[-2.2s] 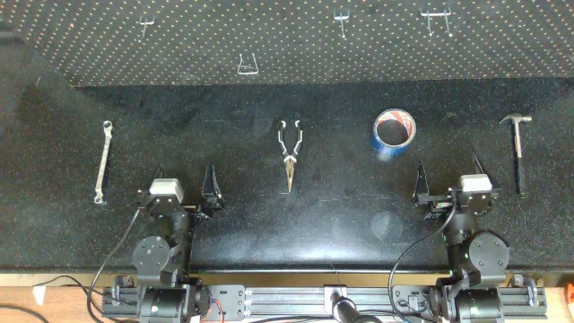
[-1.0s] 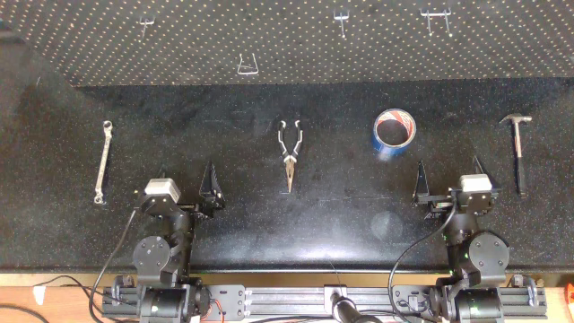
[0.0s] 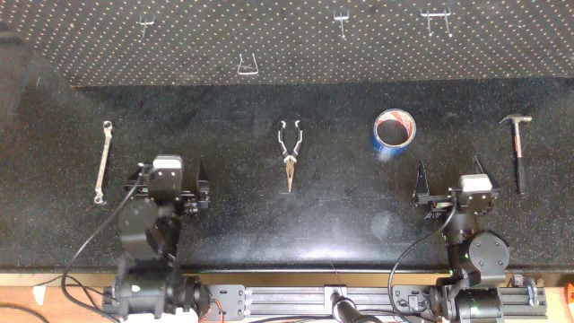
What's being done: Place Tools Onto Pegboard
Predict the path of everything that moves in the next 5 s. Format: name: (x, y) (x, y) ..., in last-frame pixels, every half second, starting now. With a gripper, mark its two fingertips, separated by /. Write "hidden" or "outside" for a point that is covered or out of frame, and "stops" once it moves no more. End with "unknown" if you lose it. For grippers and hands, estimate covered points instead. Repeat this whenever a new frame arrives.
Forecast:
silver wrench: (103, 162) (103, 162) (109, 162) (160, 83) (150, 82) (157, 72) (162, 51) stops
left gripper: (146, 164)/(201, 162) (91, 162)/(123, 161) (105, 162)/(113, 162) (156, 87)/(165, 85) (147, 86)/(155, 83) (152, 89)/(169, 86) (203, 121)/(239, 119) (277, 141)/(306, 139) (270, 131)/(298, 129) (255, 102)/(278, 100) (240, 73)/(257, 71)

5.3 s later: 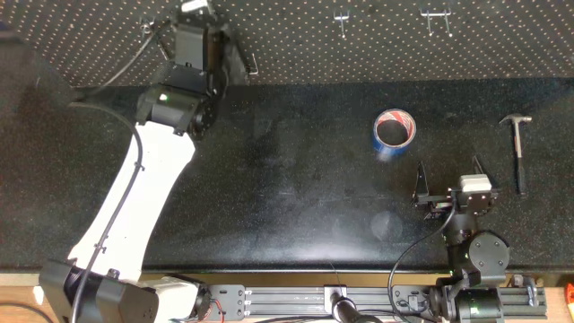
blue tape roll: (394, 132) (394, 132) (394, 132) (394, 132) (394, 132) (394, 132) (394, 132) (394, 132) (377, 101) (348, 50) (340, 37)
left gripper: (231, 56)/(245, 54) (186, 82)/(210, 72) (142, 109)/(175, 90) (134, 132)/(175, 115) (150, 153)/(197, 145) (159, 165)/(210, 162) stops
right gripper: (421, 161)/(475, 156) (421, 161)/(475, 156) (421, 161)/(475, 156) (421, 161)/(475, 156) (421, 161)/(475, 156) (407, 155)/(457, 151) (374, 142)/(410, 139) (368, 139)/(384, 137) (355, 111)/(361, 110) (325, 63)/(332, 61) (317, 52)/(323, 49)

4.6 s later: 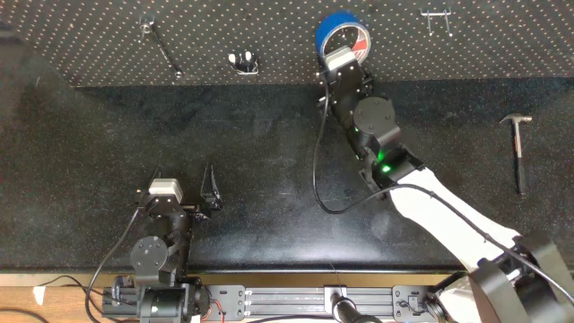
claw hammer: (518, 152) (518, 152) (518, 152) (518, 152) (518, 152) (518, 152) (518, 152) (518, 152) (520, 152) (513, 141) (474, 87)
right gripper: (319, 54)/(326, 51) (317, 51)/(323, 48) (310, 66)/(337, 56) (398, 141)/(437, 137) (479, 173)/(516, 173) (503, 179)/(533, 179) (506, 166)/(530, 166) (512, 162)/(527, 161) (517, 161)/(525, 160) (509, 149)/(517, 148) (471, 101)/(479, 100)

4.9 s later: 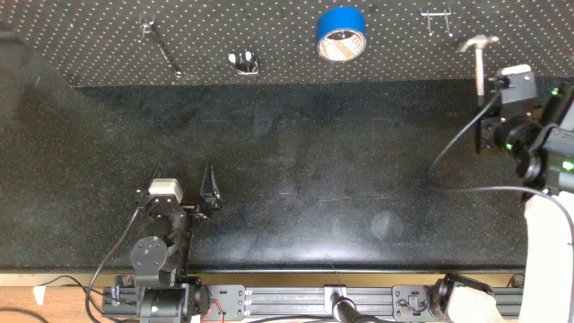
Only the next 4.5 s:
claw hammer: (480, 90) (449, 77) (446, 68) (440, 53) (432, 36) stops
right gripper: (476, 103)/(484, 102) (448, 92)/(456, 91) (444, 82)/(452, 80) (436, 81)/(455, 78) (426, 85)/(462, 80) (421, 114)/(464, 106) (416, 143)/(466, 132) (415, 161)/(468, 149) (417, 161)/(471, 153) (420, 161)/(473, 157)

